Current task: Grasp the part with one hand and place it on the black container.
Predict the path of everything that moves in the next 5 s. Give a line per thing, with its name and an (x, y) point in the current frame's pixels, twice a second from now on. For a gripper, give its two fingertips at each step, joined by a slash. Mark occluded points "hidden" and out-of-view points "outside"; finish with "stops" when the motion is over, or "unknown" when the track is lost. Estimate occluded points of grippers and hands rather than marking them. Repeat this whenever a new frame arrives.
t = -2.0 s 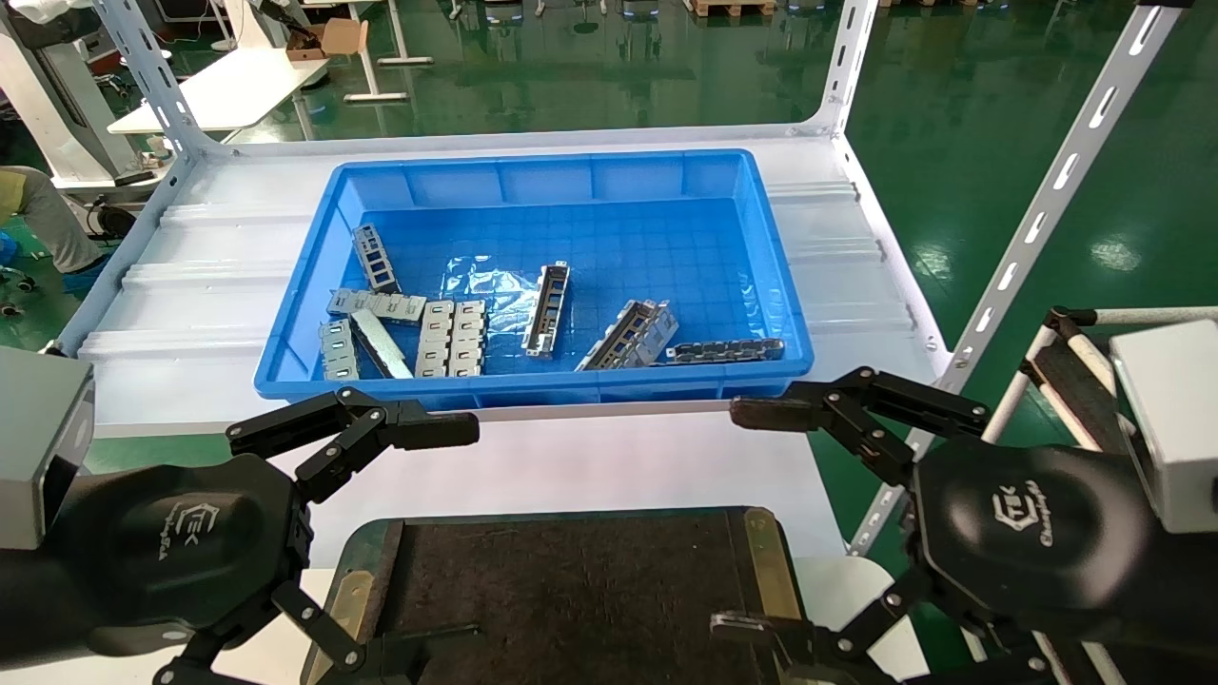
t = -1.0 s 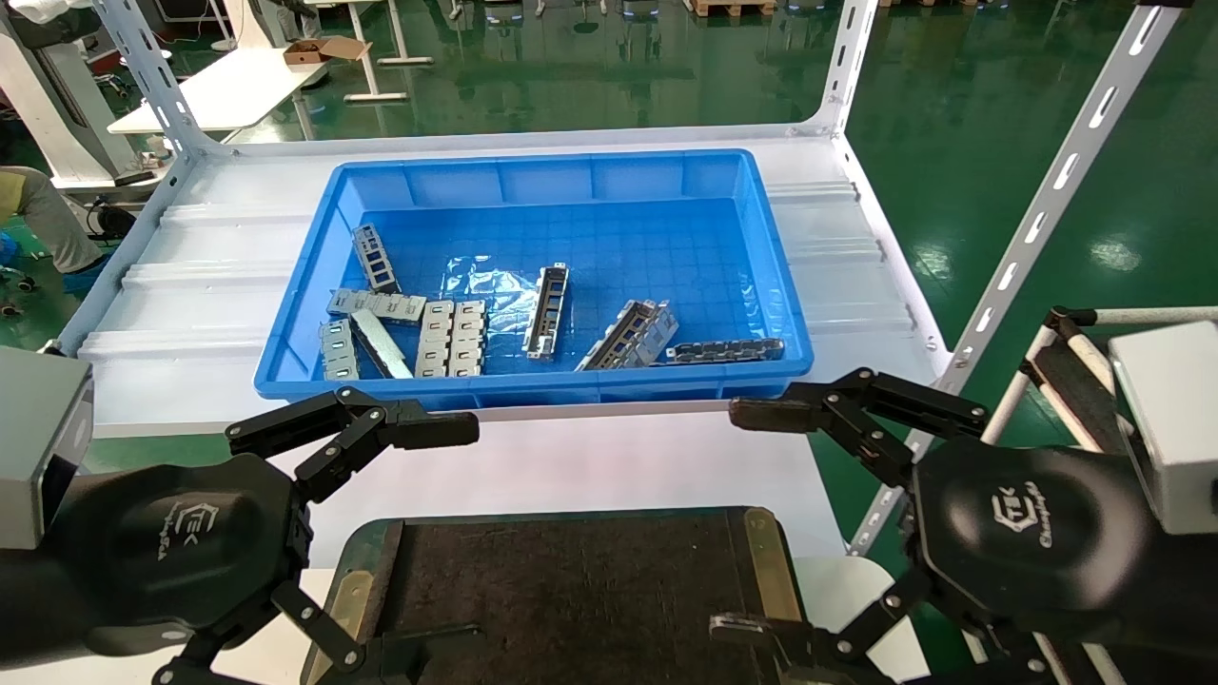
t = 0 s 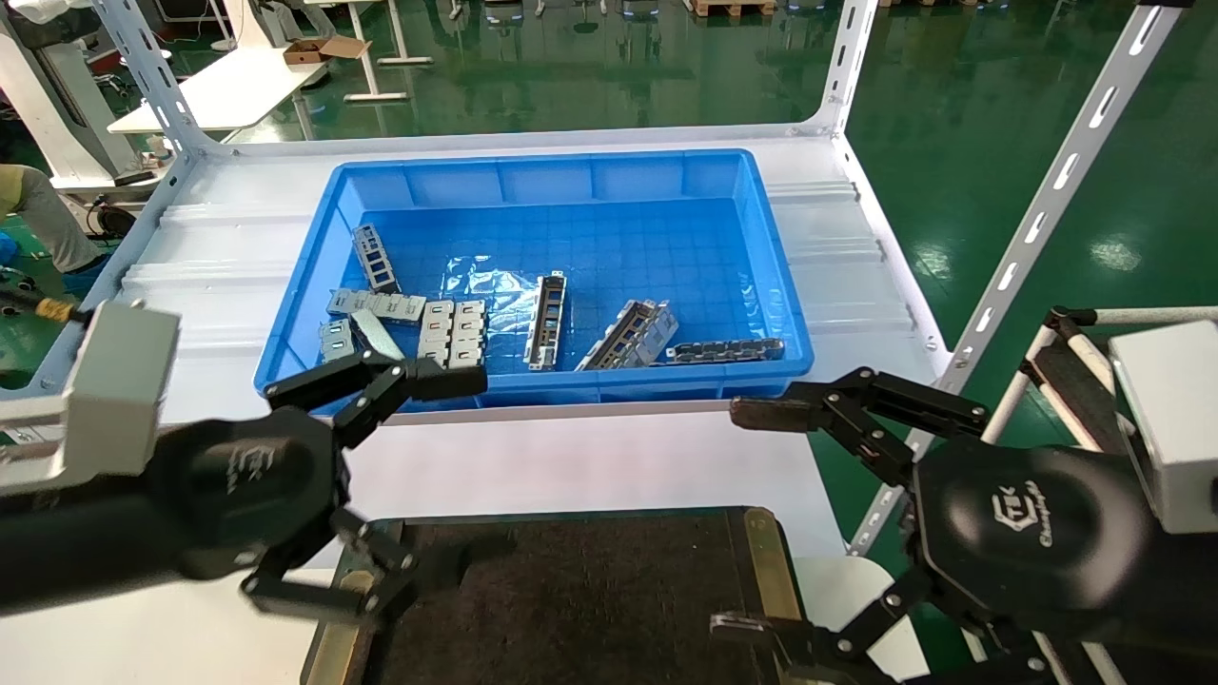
slotted metal part: (544, 322) (544, 322) (544, 322) (544, 322) (544, 322) (541, 321) (533, 320) (531, 303) (546, 265) (592, 309) (623, 450)
robot's left gripper: (460, 509)/(445, 377) (522, 350)/(478, 278) (547, 271)/(492, 233) (564, 276)/(509, 242) (570, 297)/(517, 265) (563, 306)/(518, 280) (549, 302)/(525, 288) (550, 277)/(537, 270) (570, 231)/(557, 221) (611, 256)/(598, 243) (654, 432)/(641, 417)
robot's right gripper: (739, 598)/(748, 433) (739, 598)/(748, 433) (739, 598)/(748, 433) (739, 598)/(748, 433) (738, 597)/(747, 434) (728, 581)/(737, 443) (714, 543)/(720, 470) (710, 514)/(712, 494) stops

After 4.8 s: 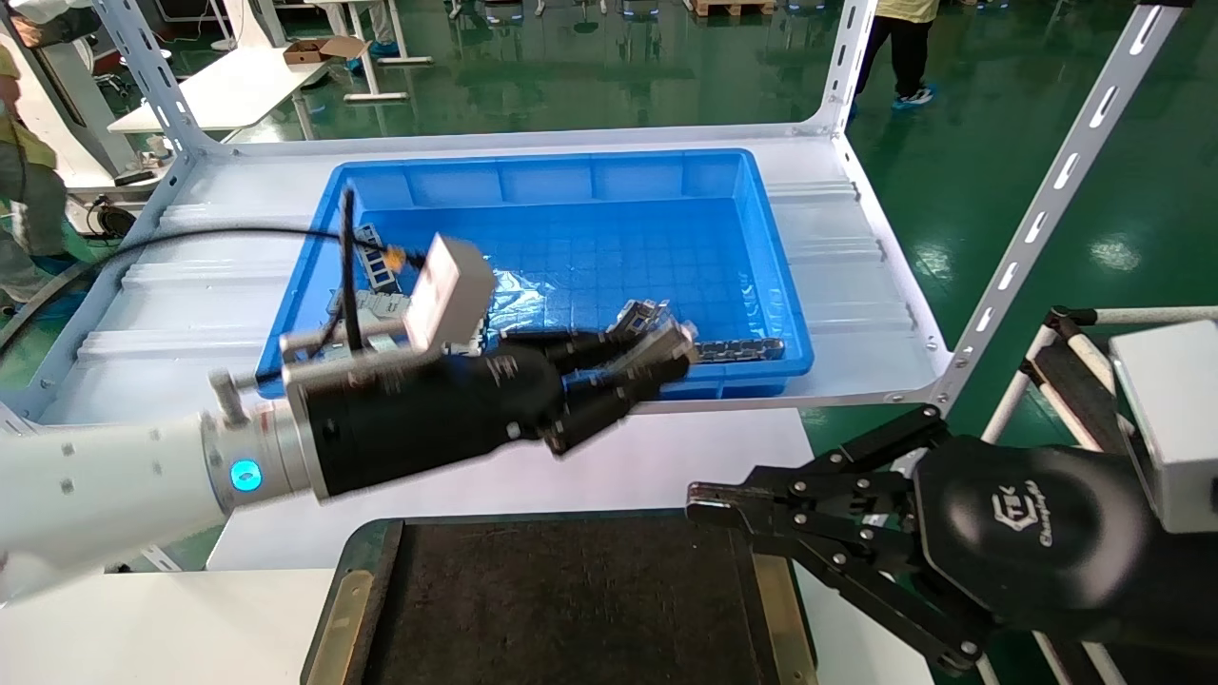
slotted metal part: (620, 386) (626, 546) (615, 569) (615, 555) (603, 552) (587, 564) (582, 575) (584, 581) stops
robot's left gripper: (642, 358)/(630, 343) (645, 508)/(631, 496) (628, 536)/(614, 530) (625, 525)/(610, 523) (608, 525)/(593, 525) (588, 543)/(574, 544) (581, 551)/(567, 553) (584, 560)/(569, 561) (586, 567)/(569, 569) (593, 555)/(563, 558) (619, 525)/(569, 524)
robot's right gripper: (710, 508)/(711, 500) (710, 508)/(711, 500) (710, 508)/(711, 500) (710, 508)/(711, 500) (710, 508)/(711, 500) (710, 508)/(711, 500) (710, 508)/(711, 500) (710, 508)/(711, 500) (710, 515)/(712, 494) (714, 544)/(720, 468) (729, 582)/(738, 442)

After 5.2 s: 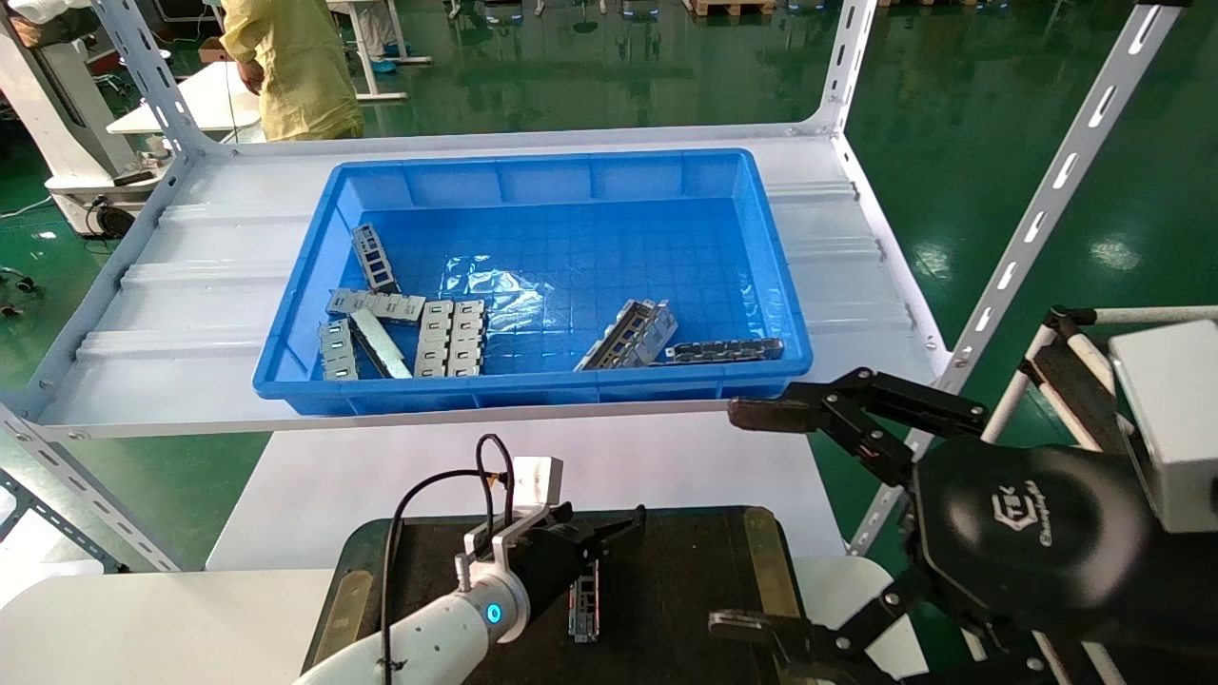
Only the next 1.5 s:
robot's left gripper: (623, 521)/(569, 515) (599, 531)/(544, 509) (547, 540)/(496, 507) (486, 572)/(441, 529)

